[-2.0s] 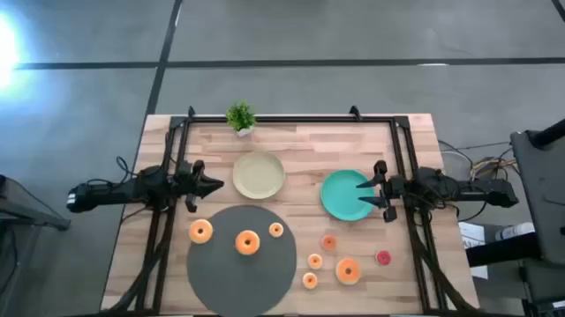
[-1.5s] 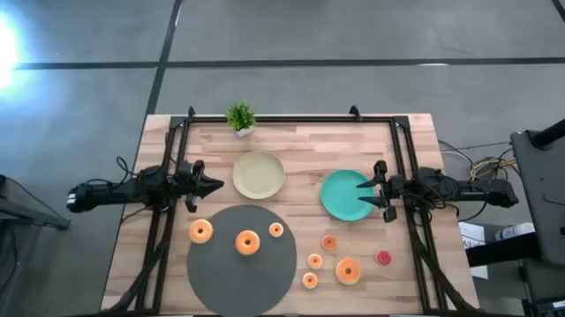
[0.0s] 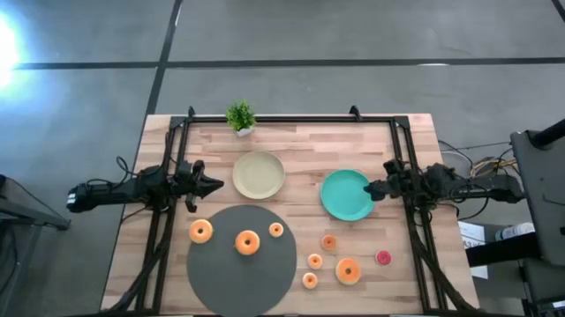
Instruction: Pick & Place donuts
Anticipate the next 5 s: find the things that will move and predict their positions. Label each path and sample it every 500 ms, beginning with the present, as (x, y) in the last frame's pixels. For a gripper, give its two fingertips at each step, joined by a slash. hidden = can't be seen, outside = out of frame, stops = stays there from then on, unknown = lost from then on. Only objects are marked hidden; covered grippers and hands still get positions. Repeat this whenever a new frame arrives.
small red donut: (383, 257) (383, 257) hidden hidden hidden hidden hidden hidden hidden (358, 205) (358, 205)
robot's right gripper: (368, 187)/(362, 190) (379, 235)/(384, 229) (386, 263)/(389, 252) (384, 258)/(391, 251) (381, 259)/(387, 252) (385, 261)/(386, 260) (368, 209)/(368, 209) (359, 205)/(362, 204) (345, 218)/(348, 209) (334, 254)/(333, 245) (325, 254)/(326, 246)

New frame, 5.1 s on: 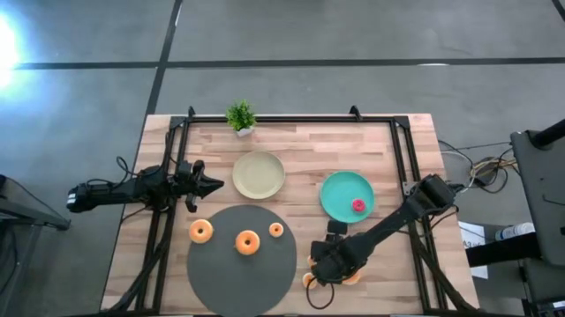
small pink frosted donut: hidden hidden hidden hidden hidden (309, 242) (307, 242) (297, 235) (287, 213) (276, 190) (270, 172)
robot's left gripper: (224, 185)/(224, 185) (224, 185)/(224, 185) (224, 185)/(224, 185) (224, 185)/(224, 185) (224, 186)/(224, 186) (225, 186)/(225, 186) (225, 186)/(225, 186) (225, 186)/(225, 186) (224, 179)/(224, 179) (223, 166)/(223, 166) (240, 171)/(240, 171)
robot's right gripper: (325, 253)/(326, 246) (328, 248)/(331, 239) (332, 248)/(335, 239) (334, 250)/(335, 247) (307, 253)/(307, 253) (310, 241)/(311, 241) (314, 238)/(317, 236) (294, 241)/(299, 239) (280, 226)/(283, 226) (272, 193)/(274, 193) (267, 163)/(269, 164)

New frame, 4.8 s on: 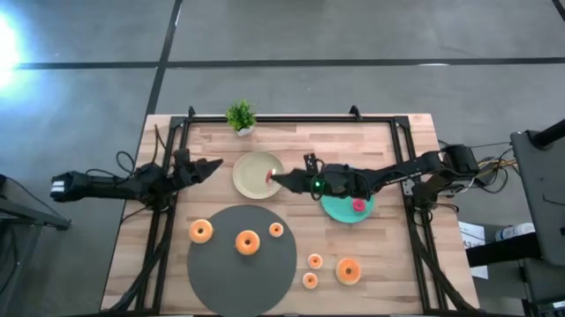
small pink frosted donut: (270, 177) (269, 165) (267, 154) (271, 158) hidden (222, 187) (221, 188) (221, 189) (221, 189) (220, 184) (250, 179)
robot's left gripper: (227, 163)/(227, 163) (257, 163)/(260, 171) (261, 150)/(268, 160) (260, 144)/(266, 152) (261, 154)/(264, 159) (221, 162)/(224, 164) (208, 180)/(213, 184) (212, 182)/(217, 184) (216, 186)/(221, 188) (219, 187)/(219, 187) (254, 178)/(254, 178)
robot's right gripper: (270, 175)/(272, 176) (265, 152)/(267, 153) (268, 145)/(270, 148) (269, 145)/(270, 148) (278, 156)/(282, 156) (307, 179)/(313, 177) (306, 184)/(312, 181) (306, 186)/(312, 183) (307, 186)/(312, 182) (308, 185)/(313, 182) (324, 164)/(330, 161)

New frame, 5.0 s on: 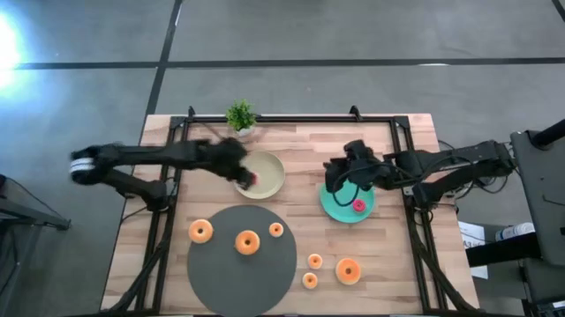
small pink frosted donut: (250, 179) (314, 185) (343, 200) (346, 208) stops
robot's left gripper: (254, 178)/(254, 178) (315, 185)/(315, 185) (343, 198)/(343, 198) (341, 204)/(344, 210) (327, 198)/(330, 207) (291, 199)/(294, 207) (264, 192)/(268, 199) (252, 191)/(256, 197) stops
robot's right gripper: (324, 164)/(330, 161) (349, 138)/(355, 135) (365, 129)/(370, 126) (368, 131)/(374, 128) (366, 134)/(372, 131) (345, 197)/(348, 192) (327, 255)/(329, 247) (317, 274)/(316, 266) (318, 270)/(317, 262) (313, 264)/(312, 261) (311, 253)/(311, 253)

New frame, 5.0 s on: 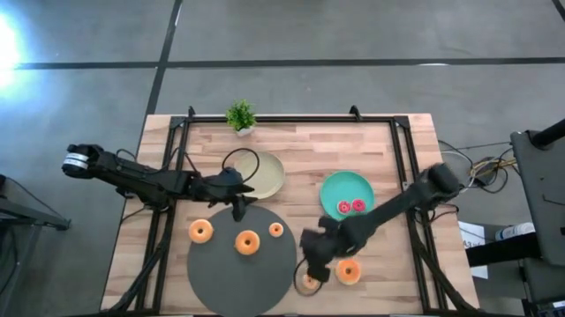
small white frosted donut: hidden (306, 185) (306, 170) (305, 155) (305, 155) (305, 159) (316, 172) (332, 178) (336, 191) (337, 189) hidden
robot's left gripper: (255, 191)/(258, 198) (265, 169)/(268, 180) (287, 153)/(291, 163) (297, 153)/(302, 163) (300, 149)/(305, 158) (302, 156)/(302, 157) (312, 174)/(313, 174) (330, 176)/(330, 176) (337, 186)/(337, 187) (333, 187)/(333, 188) (332, 186)/(330, 190)
robot's right gripper: (311, 253)/(311, 253) (307, 187)/(307, 187) (305, 161)/(305, 161) (307, 156)/(307, 156) (307, 156)/(307, 156) (309, 164)/(310, 166) (338, 156)/(342, 156) (353, 144)/(358, 142) (363, 136)/(368, 135) stops

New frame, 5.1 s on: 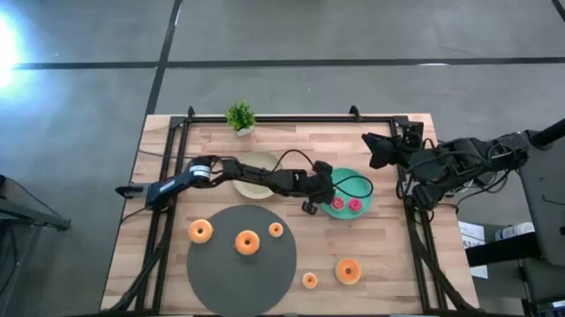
small cream frosted donut: (276, 230) (276, 230) (276, 230) (276, 230) hidden hidden hidden hidden (269, 225) (272, 177) (270, 156)
robot's left gripper: (330, 185)/(328, 191) (321, 188)/(318, 196) (291, 198)/(290, 206) (257, 221)/(256, 229) (240, 219)/(240, 226) (238, 213)/(239, 220) (239, 211)/(239, 219) (239, 210)/(240, 217) (241, 208)/(241, 216) (239, 167)/(244, 175) (255, 161)/(260, 170)
robot's right gripper: (363, 136)/(367, 135) (363, 136)/(368, 135) (354, 153)/(359, 150) (315, 212)/(320, 208) (284, 233)/(285, 227) (275, 237)/(275, 231) (278, 239)/(277, 230) (276, 236)/(275, 231) (270, 228)/(270, 228) (273, 174)/(273, 174) (271, 151)/(271, 152)

